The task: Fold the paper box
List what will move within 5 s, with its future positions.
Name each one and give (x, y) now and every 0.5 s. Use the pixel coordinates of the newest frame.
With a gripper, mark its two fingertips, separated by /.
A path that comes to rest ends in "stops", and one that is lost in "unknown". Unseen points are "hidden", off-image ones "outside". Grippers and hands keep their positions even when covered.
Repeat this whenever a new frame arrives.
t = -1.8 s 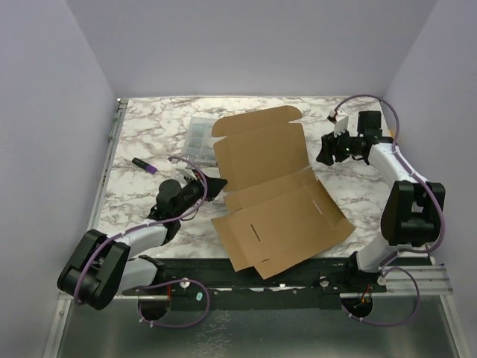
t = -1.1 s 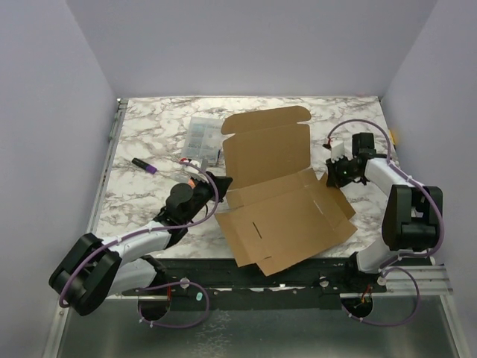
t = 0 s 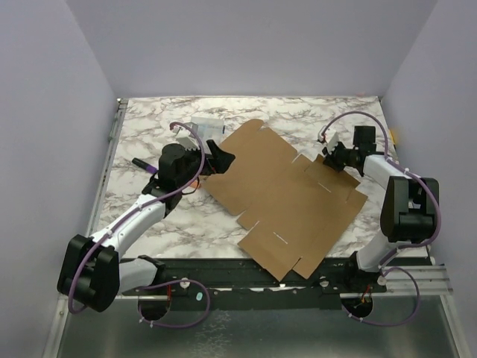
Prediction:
brown cardboard box: (285, 198) (288, 206) (289, 209) (289, 209) (289, 209) (293, 198) (298, 192) (298, 193) (294, 198) (291, 201) (295, 202)
robot's left gripper: (214, 155)/(233, 155) (185, 179)/(204, 171) (194, 184)/(211, 176) (218, 223)/(232, 211) (219, 219)/(227, 208) (228, 199)/(228, 199) (244, 173)/(244, 173) (243, 174)/(243, 174) (243, 172)/(243, 172) (231, 166)/(248, 179) (255, 145)/(273, 172)
robot's right gripper: (324, 162)/(325, 161) (325, 161)/(326, 161) (323, 160)/(325, 157) (319, 159)/(327, 148) (300, 174)/(306, 161) (277, 207)/(277, 191) (273, 162)/(279, 140) (284, 148)/(282, 120) (285, 151)/(281, 128) (286, 149)/(286, 149) (287, 154)/(287, 154)

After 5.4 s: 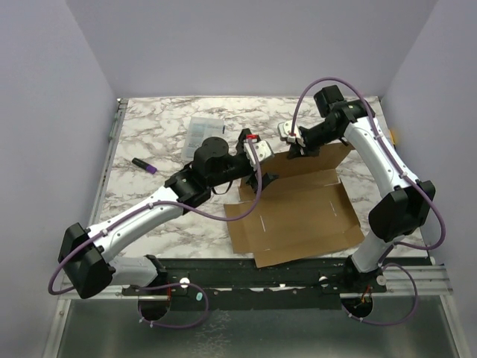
brown cardboard box: (295, 204) (295, 204) (296, 207) (290, 207) (277, 202) (273, 194) stops
robot's left gripper: (265, 147)/(279, 174) (272, 142)/(281, 168) (275, 161)/(275, 161) (255, 160)/(255, 160) (233, 158)/(233, 158) (231, 156)/(231, 156) (233, 164)/(233, 164) (232, 165)/(232, 165) (235, 158)/(240, 163) (243, 145)/(251, 153) (252, 142)/(252, 142)
robot's right gripper: (287, 158)/(287, 157) (287, 159)/(287, 158) (287, 159)/(287, 159) (302, 155)/(305, 132) (306, 173)/(314, 158) (314, 181)/(323, 171) (319, 169)/(320, 168) (319, 161)/(320, 161) stops

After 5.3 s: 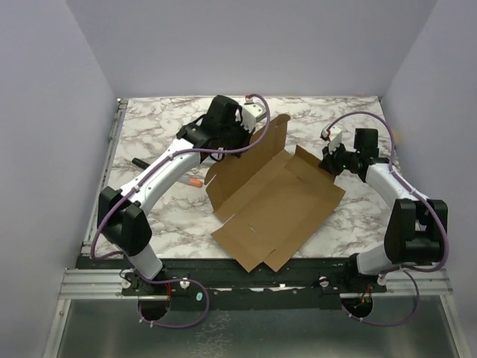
brown cardboard box: (271, 193) (271, 193) (271, 190) (272, 189) (276, 192) (279, 191) stops
robot's left gripper: (249, 147)/(249, 147) (249, 152)/(249, 152) (255, 157)/(255, 157) (258, 152)/(258, 152) (256, 149)/(256, 149) (257, 146)/(257, 146) (257, 143)/(257, 143) (257, 143)/(257, 143) (256, 142)/(256, 142) (255, 144)/(255, 144) (255, 147)/(255, 147)
robot's right gripper: (320, 165)/(321, 164) (320, 165)/(321, 164) (319, 162)/(319, 162) (317, 163)/(322, 160) (318, 153)/(326, 146) (320, 133)/(320, 133) (310, 145)/(310, 145) (308, 151)/(308, 150) (306, 154)/(307, 151) (304, 157)/(305, 153) (300, 158)/(299, 155)

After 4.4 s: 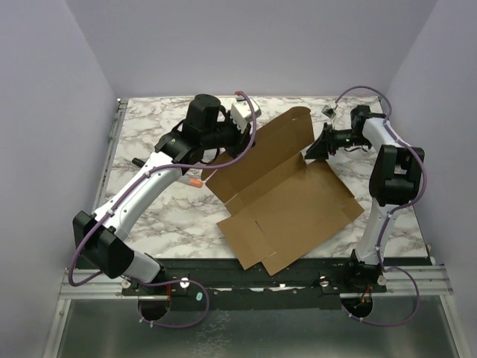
brown cardboard box: (282, 192) (282, 192) (280, 191) (279, 191) (279, 191) (280, 191) (280, 189) (280, 186) (278, 182) stops
robot's left gripper: (255, 142)/(255, 142) (255, 147)/(255, 147) (254, 147)/(254, 147) (251, 148)/(251, 148) (249, 147)/(249, 147) (251, 146)/(251, 146) (253, 142)/(253, 142) (254, 138)/(254, 138) (258, 136)/(258, 136) (272, 147)/(272, 147) (280, 154)/(280, 154)
robot's right gripper: (304, 157)/(306, 152) (301, 159)/(300, 155) (298, 156)/(298, 156) (300, 159)/(301, 153) (316, 153)/(323, 146) (317, 172)/(330, 162) (322, 174)/(333, 165) (329, 161)/(330, 160) (324, 146)/(324, 146) stops

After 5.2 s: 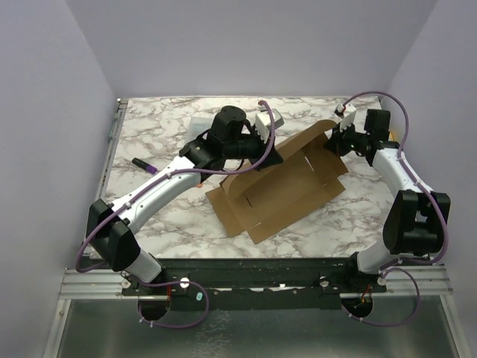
brown cardboard box: (278, 181) (281, 186) (285, 190) (294, 187) (290, 186) (286, 185) (285, 185) (285, 186) (282, 183) (277, 184) (275, 184)
robot's left gripper: (283, 159)/(283, 159) (283, 163)/(283, 163) (283, 163)/(283, 163) (283, 156)/(283, 156) (278, 151)/(278, 151) (278, 149)/(278, 149) (278, 151)/(278, 151) (281, 152)/(281, 152) (283, 152)/(283, 152) (285, 156)/(285, 156) (283, 160)/(283, 160)
robot's right gripper: (324, 145)/(324, 145) (320, 153)/(321, 153) (318, 160)/(324, 157) (329, 161)/(343, 152) (342, 172)/(357, 164) (334, 210)/(339, 186) (327, 224)/(324, 201) (326, 210)/(324, 195) (321, 202)/(320, 196) (315, 201)/(313, 190) (314, 199)/(316, 182)

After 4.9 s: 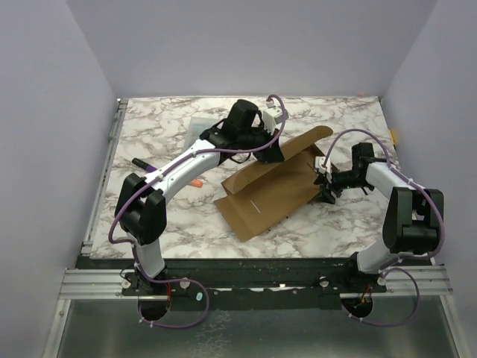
brown cardboard box: (276, 184) (273, 184) (272, 183) (271, 183) (270, 183) (266, 183) (267, 183) (267, 182) (268, 181) (268, 182) (268, 185)
robot's right gripper: (313, 199)/(315, 184) (318, 192)/(325, 175) (320, 187)/(331, 169) (322, 183)/(337, 167) (325, 183)/(340, 170) (317, 186)/(328, 175) (310, 189)/(321, 178) (307, 192)/(315, 180) (311, 194)/(313, 189) (312, 196)/(312, 194) (312, 197)/(313, 190)

